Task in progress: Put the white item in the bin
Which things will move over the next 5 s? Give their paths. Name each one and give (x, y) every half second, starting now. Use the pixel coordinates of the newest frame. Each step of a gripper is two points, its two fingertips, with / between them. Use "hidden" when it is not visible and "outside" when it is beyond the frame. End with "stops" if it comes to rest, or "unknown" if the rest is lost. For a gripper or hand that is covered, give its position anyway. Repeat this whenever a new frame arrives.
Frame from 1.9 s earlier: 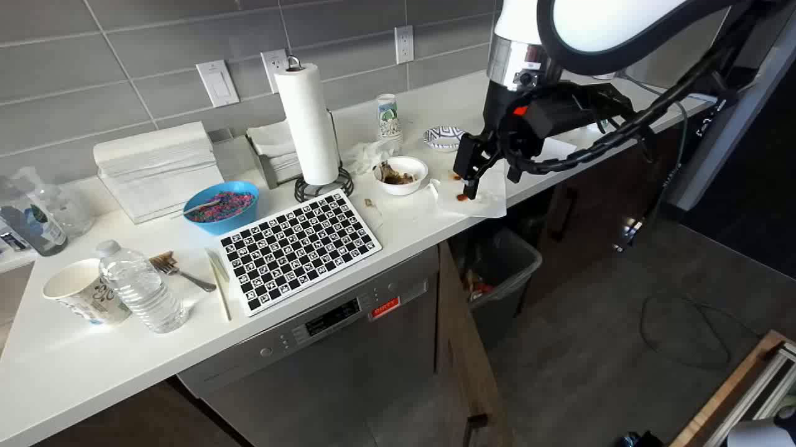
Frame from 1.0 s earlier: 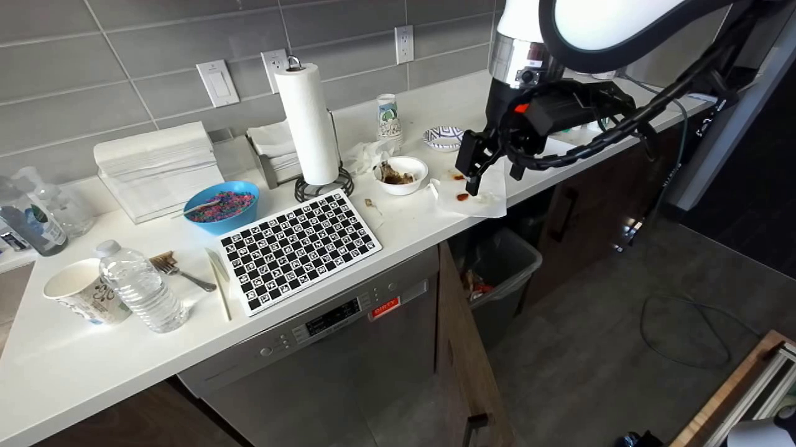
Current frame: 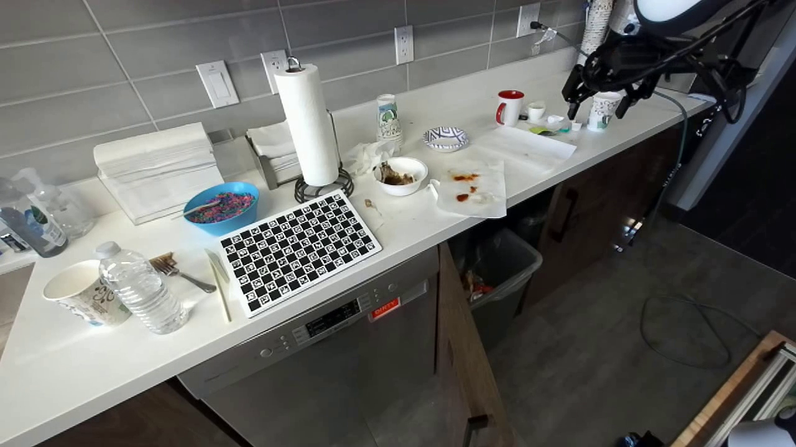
gripper: (617, 115)/(573, 117) (619, 116)/(575, 118) (632, 114)/(588, 116) (628, 106)/(589, 113) (615, 105)/(582, 115) (607, 110)/(576, 119) (607, 109)/(576, 118) (597, 114)/(567, 122) (588, 118)/(561, 126) (583, 120)/(557, 129) (579, 121)/(554, 130)

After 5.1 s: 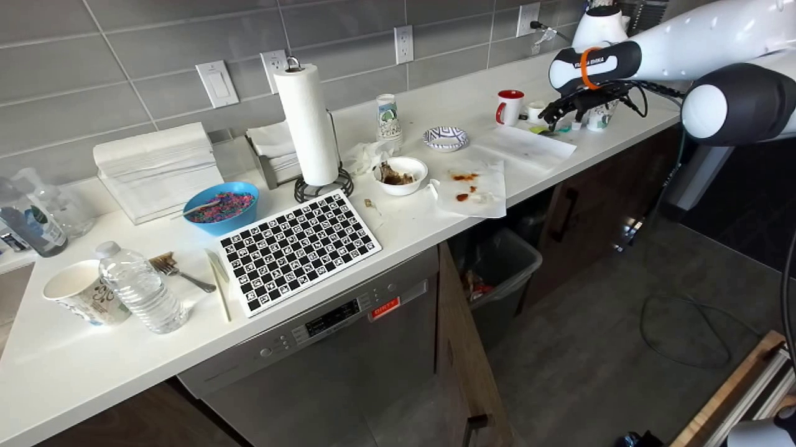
gripper: (578, 120)/(554, 130) (570, 116)/(550, 129) (564, 120)/(548, 135) (556, 128)/(546, 139) (560, 120)/(545, 136) (561, 121)/(546, 135) (555, 127)/(550, 132) (553, 130)/(553, 130) (555, 122)/(554, 122) stops

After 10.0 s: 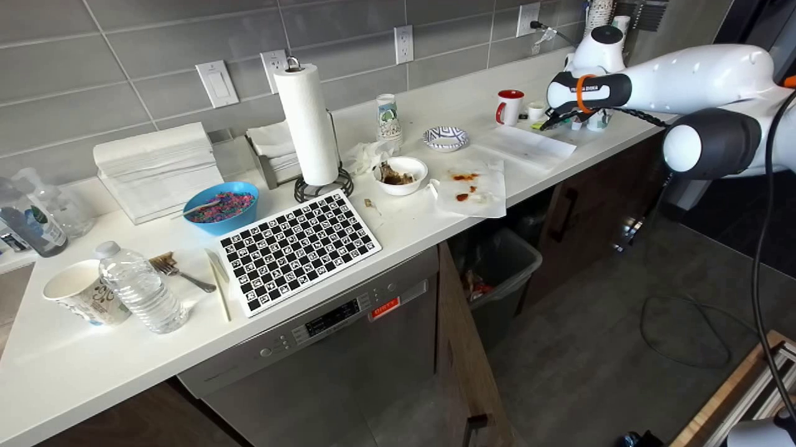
gripper: (554, 120)/(554, 120) (568, 114)/(563, 118) (579, 109)/(564, 120) (577, 116)/(566, 122) (581, 115)/(567, 121) (583, 117)/(571, 121) (582, 116)/(571, 120) (576, 118)/(575, 119) (574, 118)/(573, 118) stops

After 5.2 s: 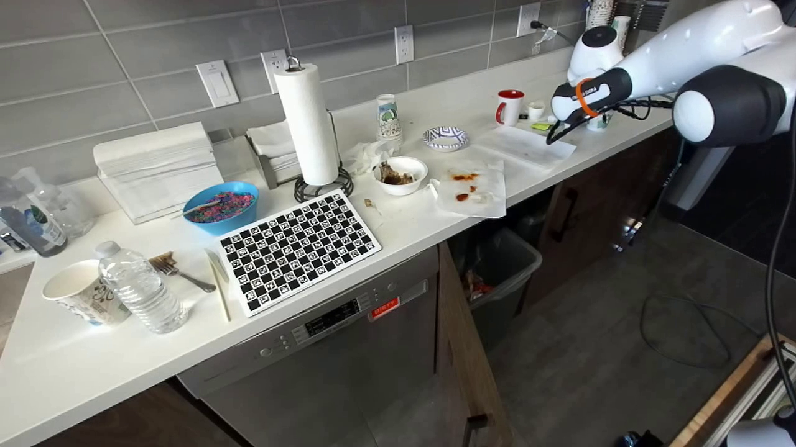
small white creamer cup: hidden hidden (587, 140) (594, 150) (607, 167) (592, 179) (550, 215) (533, 227) (527, 233) (522, 239) (512, 245)
gripper: (570, 119)/(569, 119) (586, 118)/(586, 119) (592, 126)/(591, 126) (598, 148)/(598, 148) (608, 162)/(608, 162) (600, 167)/(599, 167) (546, 211)/(546, 211) (531, 224)/(530, 224) (537, 226)/(537, 226) (523, 234)/(523, 234) (514, 240)/(514, 240)

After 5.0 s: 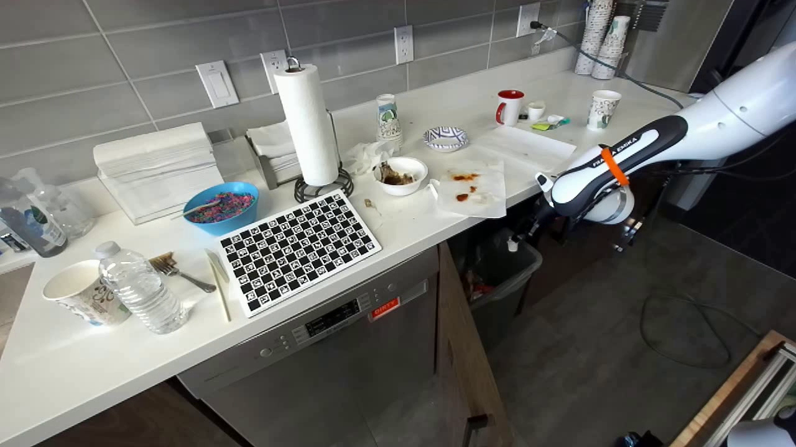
small white creamer cup: (512, 245) (509, 254) (505, 259) (500, 258) hidden hidden hidden hidden hidden hidden hidden
gripper: (514, 240)/(514, 240) (512, 247)/(512, 247) (507, 257)/(507, 257) (502, 254)/(502, 254) (497, 253)/(497, 253) (491, 251)/(491, 252) (493, 245)/(488, 255) (512, 243)/(504, 259) (515, 260)/(507, 271) (533, 259)/(519, 266) (541, 237)/(525, 247)

